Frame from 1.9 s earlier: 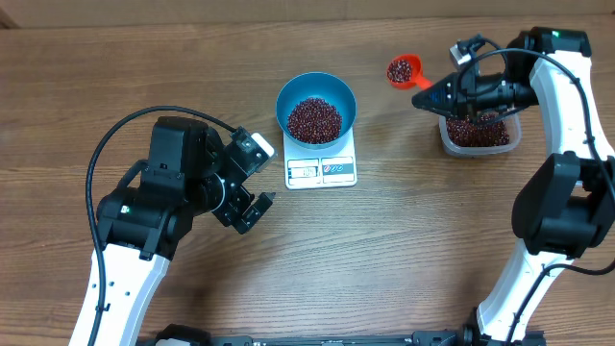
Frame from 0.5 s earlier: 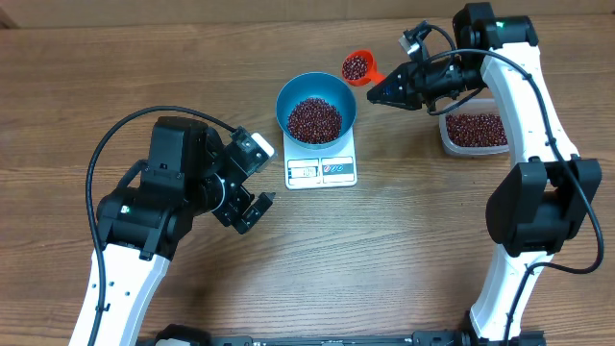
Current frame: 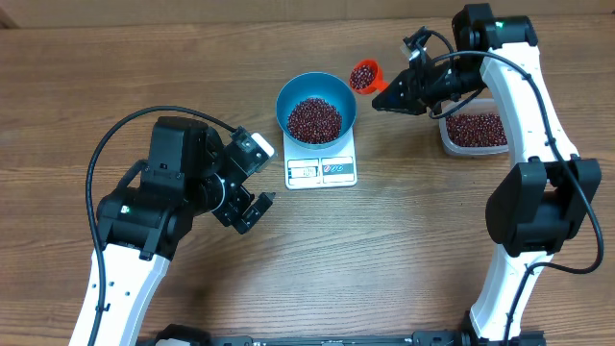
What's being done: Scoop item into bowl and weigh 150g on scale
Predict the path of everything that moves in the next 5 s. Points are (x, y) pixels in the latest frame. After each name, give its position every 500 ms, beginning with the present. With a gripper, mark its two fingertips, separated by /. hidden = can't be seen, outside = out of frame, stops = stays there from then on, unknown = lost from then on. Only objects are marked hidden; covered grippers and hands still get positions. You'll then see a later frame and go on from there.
orange measuring scoop: (368, 78) (332, 101) (317, 102) hidden hidden hidden hidden hidden (491, 67) (511, 66) (501, 87)
robot's right gripper: (376, 107)/(376, 107) (344, 129)/(344, 129) (337, 132)/(337, 132) (346, 125)/(346, 125) (348, 120)/(348, 120) (384, 137)/(384, 137) (482, 131)/(482, 131) (476, 129)/(476, 129) (479, 103)/(479, 103) (504, 106)/(504, 106) (481, 136)/(481, 136)

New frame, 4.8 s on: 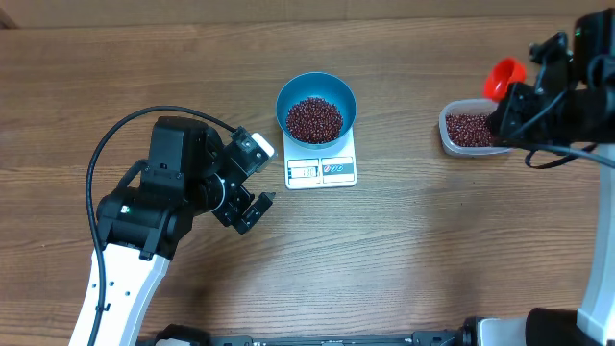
orange measuring scoop: (505, 82) (493, 94) (481, 106) (474, 112) (473, 114) (471, 121) (464, 123) (455, 117) (453, 118) hidden hidden
robot's right gripper: (490, 127)/(490, 127) (474, 136)/(474, 136) (468, 135)/(468, 135) (468, 133)/(468, 133) (468, 129)/(468, 129) (463, 147)/(463, 147) (459, 145)/(459, 145) (448, 140)/(448, 140) (447, 144)/(447, 144) (462, 146)/(462, 146) (463, 149)/(463, 149)

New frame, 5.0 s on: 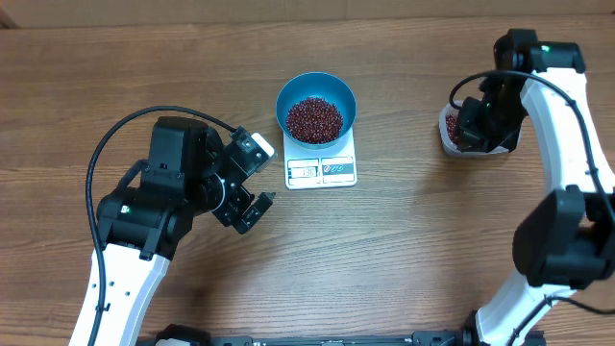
orange measuring scoop: hidden hidden (483, 133) hidden hidden hidden hidden (459, 123) (462, 122) stops
robot's right gripper: (463, 149)/(463, 149) (480, 150)/(480, 150) (475, 144)/(475, 144) (480, 143)/(480, 143) (483, 142)/(483, 142) (469, 145)/(469, 145) (455, 142)/(455, 142) (447, 141)/(447, 141) (454, 144)/(454, 144) (461, 148)/(461, 148) (469, 153)/(469, 153)

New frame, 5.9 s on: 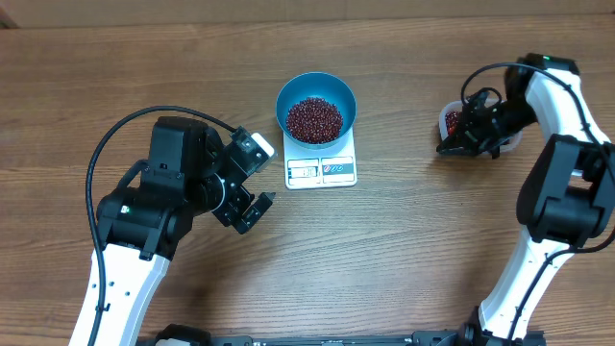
orange measuring scoop: (460, 123) (469, 121) (478, 119) (482, 115) (466, 108) (435, 102) (411, 92) (394, 85) (375, 78) (359, 80) (359, 79)
robot's right gripper: (441, 152)/(441, 152) (460, 151)/(460, 151) (468, 151)/(468, 151) (469, 147)/(469, 147) (452, 140)/(452, 140) (424, 136)/(424, 136) (399, 131)/(399, 131) (386, 126)/(386, 126) (366, 123)/(366, 123) (352, 122)/(352, 122) (354, 117)/(354, 117)

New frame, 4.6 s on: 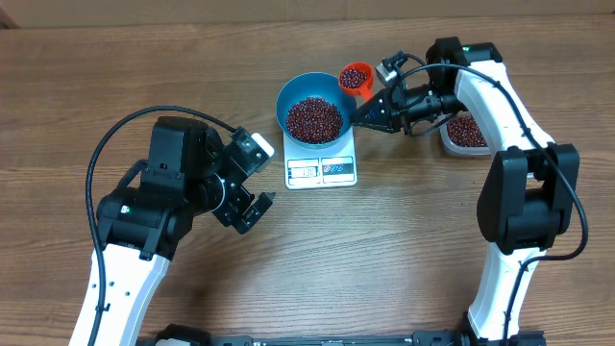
orange measuring scoop: (357, 81) (359, 78) (362, 76) (363, 73) (364, 74) (352, 82) (351, 91) (337, 100) (325, 106) stops
robot's right gripper: (352, 121)/(352, 121) (355, 118)/(355, 118) (357, 124)/(357, 124) (358, 114)/(358, 114) (359, 118)/(359, 118) (348, 126)/(348, 126) (349, 136)/(349, 136) (345, 141)/(345, 141) (339, 152)/(339, 152) (345, 145)/(345, 145) (349, 138)/(349, 138)

